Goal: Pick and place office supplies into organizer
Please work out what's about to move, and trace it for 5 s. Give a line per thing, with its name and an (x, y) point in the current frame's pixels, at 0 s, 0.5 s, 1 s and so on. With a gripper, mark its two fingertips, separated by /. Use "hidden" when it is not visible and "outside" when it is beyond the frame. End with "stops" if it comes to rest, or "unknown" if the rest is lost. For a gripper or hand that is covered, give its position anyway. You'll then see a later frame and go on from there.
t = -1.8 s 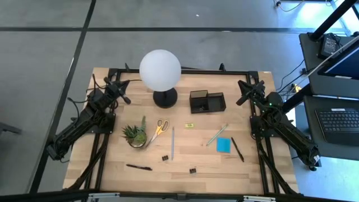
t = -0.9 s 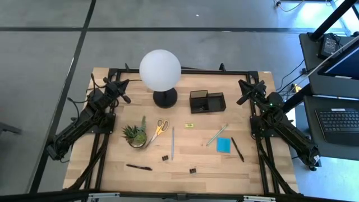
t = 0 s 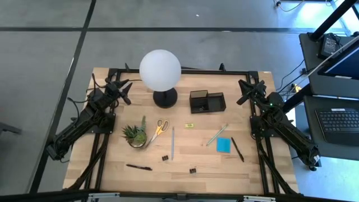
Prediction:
robot's right gripper: (239, 81)/(240, 80) (236, 84)/(239, 81) (236, 87)/(239, 81) (236, 87)/(238, 80) (220, 93)/(221, 87) (215, 107)/(214, 101) (216, 112)/(215, 106) (218, 116)/(216, 110) (225, 122)/(223, 116) (229, 127)/(226, 122) (229, 128)/(226, 123)

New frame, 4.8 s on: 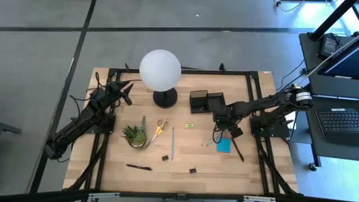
mint green pen: (217, 135) (217, 135) (217, 135) (217, 135) (217, 135) (217, 135) (217, 135) (215, 132) (213, 130) (211, 127) (211, 108)
robot's right gripper: (227, 128)/(225, 123) (229, 128)/(226, 123) (230, 128)/(227, 123) (230, 127)/(228, 124) (229, 127)/(227, 124) (229, 127)/(227, 124) (229, 126)/(227, 124) (228, 125)/(228, 125) (228, 125)/(227, 124) (224, 122)/(223, 121) (227, 96)/(226, 96)

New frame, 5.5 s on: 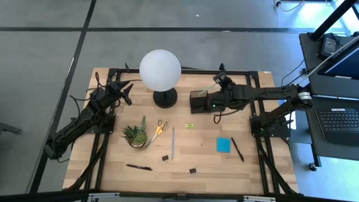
mint green pen: (211, 87) (210, 84) (208, 86) (204, 91) (203, 93) stops
robot's right gripper: (226, 78)/(225, 77) (224, 74)/(223, 73) (221, 76)/(220, 76) (214, 80)/(214, 80) (212, 83)/(211, 83) (212, 86)/(210, 85) (212, 86)/(210, 85) (213, 84)/(210, 81) (215, 88)/(214, 84) (212, 116)/(212, 111) (214, 130)/(214, 125)

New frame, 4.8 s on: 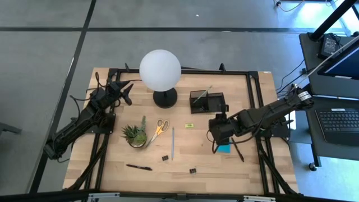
robot's left gripper: (131, 81)/(133, 84) (131, 81)/(133, 84) (131, 81)/(133, 84) (131, 81)/(133, 84) (131, 82)/(133, 84) (131, 82)/(133, 84) (131, 82)/(133, 84) (131, 81)/(133, 84) (131, 82)/(133, 84) (131, 81)/(133, 84) (137, 88)/(138, 92)
robot's right gripper: (213, 126)/(213, 120) (213, 133)/(213, 128) (213, 138)/(215, 128) (219, 152)/(220, 141) (226, 158)/(228, 148) (225, 156)/(229, 146) (224, 156)/(227, 147) (223, 155)/(226, 146) (223, 152)/(226, 143) stops

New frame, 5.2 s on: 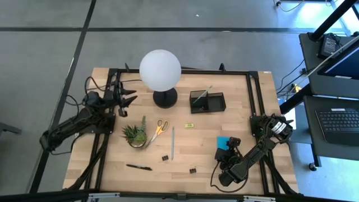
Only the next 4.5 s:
robot's left gripper: (137, 92)/(137, 96) (145, 96)/(146, 101) (169, 106)/(169, 110) (190, 116)/(189, 121) (207, 131)/(206, 135) (215, 133)/(215, 137) (220, 136)/(220, 140) (220, 139)/(219, 141) stops

